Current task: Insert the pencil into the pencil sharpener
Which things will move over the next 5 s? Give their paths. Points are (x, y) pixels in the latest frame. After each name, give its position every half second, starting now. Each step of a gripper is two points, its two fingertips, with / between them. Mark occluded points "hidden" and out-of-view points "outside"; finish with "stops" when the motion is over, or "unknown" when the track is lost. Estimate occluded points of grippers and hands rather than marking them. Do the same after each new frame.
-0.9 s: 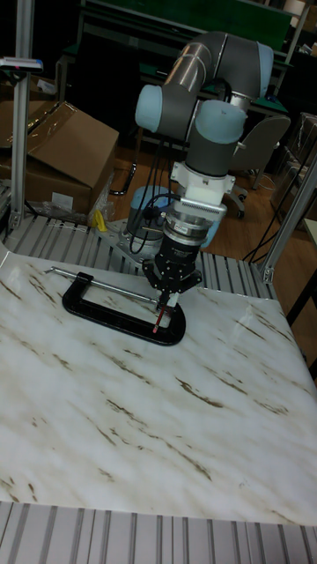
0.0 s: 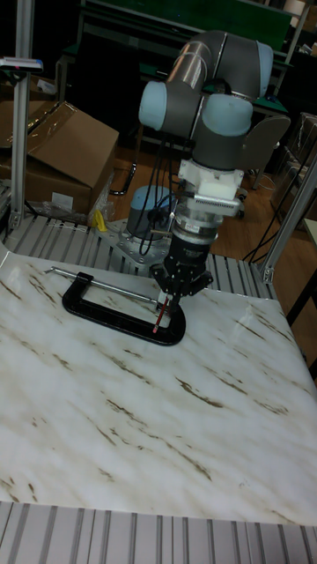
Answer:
black two-finger gripper: (170, 310)/(173, 311) (171, 301)/(174, 302) (171, 293)/(174, 293) (172, 284)/(175, 284) (165, 306)/(168, 307) (157, 329)/(160, 330) (155, 340)/(158, 341) (155, 344)/(158, 345) (156, 341)/(159, 341) (157, 325)/(160, 325) (158, 309)/(162, 309)

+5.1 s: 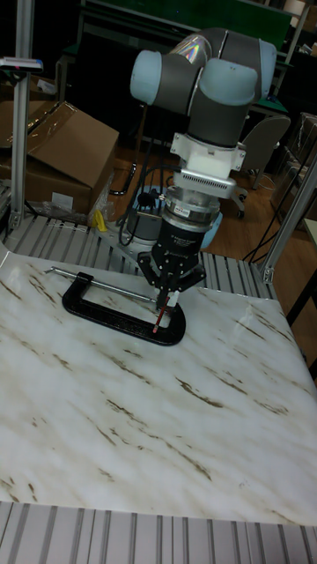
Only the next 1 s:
black two-finger gripper: (158, 306)/(162, 306) (147, 325)/(150, 325) (135, 344)/(139, 344)

